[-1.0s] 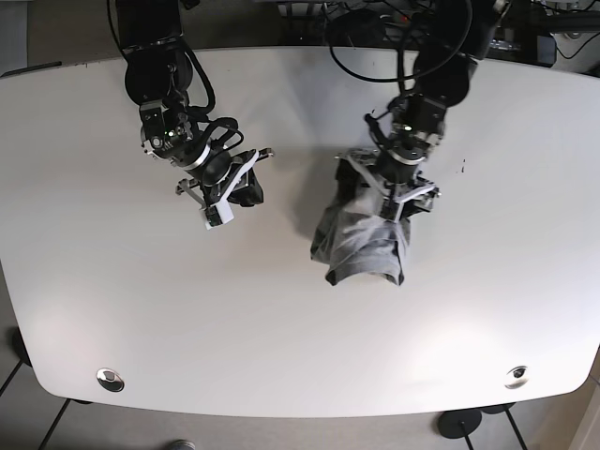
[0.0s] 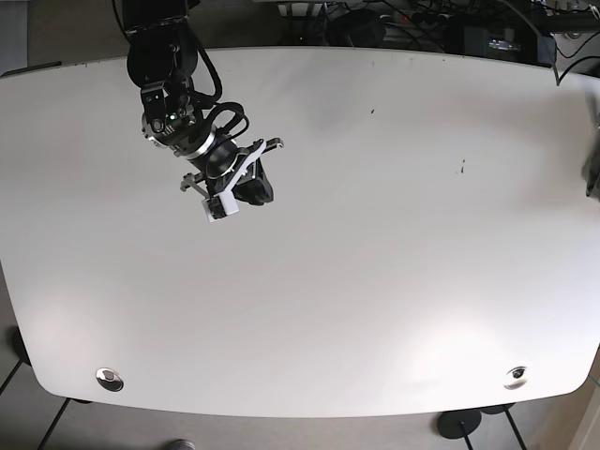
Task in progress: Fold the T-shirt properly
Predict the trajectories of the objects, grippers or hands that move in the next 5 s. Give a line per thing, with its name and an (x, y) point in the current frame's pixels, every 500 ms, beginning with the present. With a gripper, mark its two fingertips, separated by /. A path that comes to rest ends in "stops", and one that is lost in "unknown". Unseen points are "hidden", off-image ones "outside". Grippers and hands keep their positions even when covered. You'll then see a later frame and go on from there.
robot's left gripper: outside (535, 241)/(493, 219) (452, 183)/(398, 169) (440, 27)/(390, 18) outside outside outside (423, 0)/outside (412, 17)/(377, 17) (403, 29)/(368, 29) (403, 38)/(368, 39)
robot's right gripper: (266, 202)/(259, 204) (235, 216)/(229, 217) (187, 150)/(181, 151) (174, 35)/(167, 36) outside outside outside (208, 12)/(203, 12) (219, 13)/(214, 12) (228, 22)/(223, 21) (233, 24)/(228, 23)

